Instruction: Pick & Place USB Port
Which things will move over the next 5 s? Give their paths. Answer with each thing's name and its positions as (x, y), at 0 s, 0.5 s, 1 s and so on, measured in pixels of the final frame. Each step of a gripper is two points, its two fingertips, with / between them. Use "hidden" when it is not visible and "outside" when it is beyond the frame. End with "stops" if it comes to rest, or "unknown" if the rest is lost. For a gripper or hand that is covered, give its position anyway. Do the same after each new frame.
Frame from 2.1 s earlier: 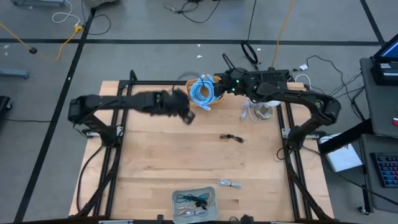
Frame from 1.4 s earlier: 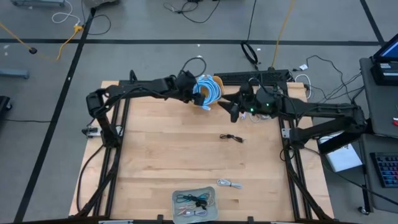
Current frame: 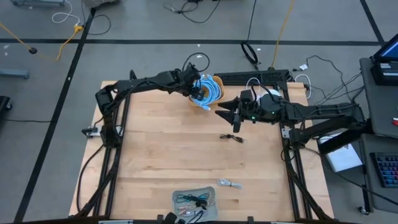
robot's left gripper: (191, 91)/(197, 93) (190, 92)/(194, 94) (189, 89)/(195, 91) (195, 98)/(199, 100) (201, 95)/(202, 96) (204, 84)/(205, 84) (202, 84)/(203, 85) (200, 85)/(202, 86) (201, 81)/(203, 81) (203, 88)/(205, 88) (202, 88)/(205, 89)
robot's right gripper: (215, 111)/(218, 105) (215, 112)/(217, 105) (215, 112)/(217, 105) (218, 111)/(219, 104) (219, 110)/(221, 103) (219, 112)/(221, 105) (220, 112)/(221, 104) (220, 115)/(221, 107) (221, 118)/(221, 110) (221, 118)/(221, 110) (224, 116)/(224, 107)

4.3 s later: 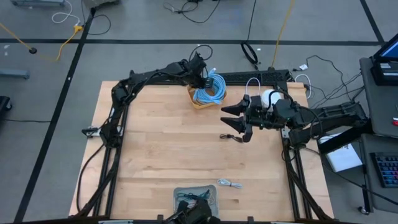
black USB cable: (231, 138) (231, 138) (231, 138) (231, 138) (231, 138) (231, 138) (231, 138) (230, 140) (216, 153) (204, 171) (189, 201)
robot's left gripper: (204, 87)/(205, 87) (202, 88)/(204, 89) (199, 86)/(204, 87) (199, 78)/(205, 78) (190, 73)/(196, 76) (180, 91)/(186, 96) (180, 94)/(186, 99) (180, 94)/(186, 98) (179, 93)/(185, 98) (173, 99)/(179, 103) (154, 126)/(160, 130)
robot's right gripper: (221, 118)/(221, 110) (222, 117)/(223, 109) (224, 115)/(225, 107) (224, 116)/(225, 108) (230, 121)/(234, 113) (233, 138)/(236, 132) (236, 142)/(238, 136) (235, 144)/(236, 143) (220, 153)/(220, 151) (215, 174)/(215, 172) (195, 204)/(195, 202)

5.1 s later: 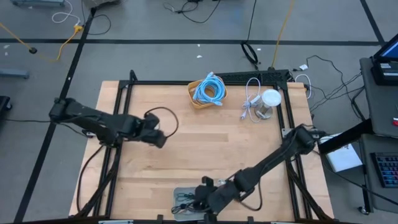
black USB cable: (185, 207) (191, 207) (192, 210) (192, 215) stops
white USB cable: (229, 184) (229, 184) (229, 184) (229, 184) (229, 184) (230, 183) (231, 180) (229, 181) (221, 177) (211, 184) (201, 197)
robot's right gripper: (194, 208)/(194, 206) (198, 209)/(198, 206) (201, 212)/(201, 209) (195, 212)/(195, 203) (216, 173)/(218, 166) (230, 191)/(232, 184) (229, 184)/(231, 178) (229, 185)/(229, 183) (218, 179)/(219, 177) (203, 176)/(203, 174) (203, 198)/(203, 196)

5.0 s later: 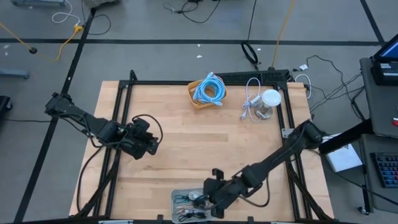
robot's left gripper: (153, 135)/(158, 139) (153, 135)/(158, 139) (153, 135)/(158, 139) (153, 135)/(158, 139) (153, 135)/(158, 139) (153, 135)/(158, 139) (153, 135)/(158, 139) (159, 139)/(163, 144) (161, 139)/(165, 143) (172, 132)/(177, 135) (184, 135)/(187, 141)
robot's right gripper: (203, 198)/(203, 196) (198, 198)/(198, 196) (197, 196)/(197, 194) (196, 195)/(196, 191) (196, 200)/(196, 196) (195, 204)/(194, 197) (192, 198)/(192, 189) (204, 147)/(205, 141) (238, 134)/(238, 134) (246, 147)/(246, 147) (246, 148)/(246, 148)

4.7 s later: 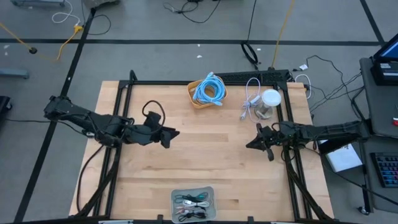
robot's left gripper: (176, 130)/(180, 133) (180, 138)/(182, 144) (195, 139)/(195, 139) (210, 116)/(210, 117) (208, 113)/(208, 113) (210, 108)/(210, 108) (211, 106)/(211, 106) (215, 105)/(215, 105) (215, 101)/(215, 101) (228, 114)/(228, 114) (196, 139)/(196, 139)
robot's right gripper: (246, 148)/(246, 148) (246, 148)/(246, 148) (245, 143)/(245, 143) (244, 135)/(244, 135) (244, 136)/(244, 136) (244, 137)/(244, 137) (244, 138)/(244, 138) (244, 138)/(244, 138) (244, 141)/(244, 141) (243, 141)/(243, 141) (237, 157)/(237, 157)

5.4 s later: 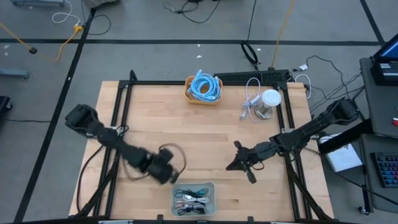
robot's left gripper: (174, 168)/(174, 168) (164, 192)/(164, 192) (173, 197)/(173, 197) (176, 195)/(176, 195) (177, 197)/(177, 197) (165, 179)/(165, 179) (184, 168)/(184, 168) (188, 178)/(188, 178) (184, 177)/(184, 177) (195, 146)/(195, 146) (193, 138)/(193, 138)
robot's right gripper: (226, 170)/(226, 170) (229, 173)/(229, 173) (230, 175)/(230, 175) (231, 176)/(231, 176) (232, 177)/(232, 177) (229, 163)/(229, 163) (228, 166)/(228, 166) (229, 168)/(229, 168) (228, 166)/(228, 166) (233, 148)/(233, 148) (252, 142)/(252, 142)

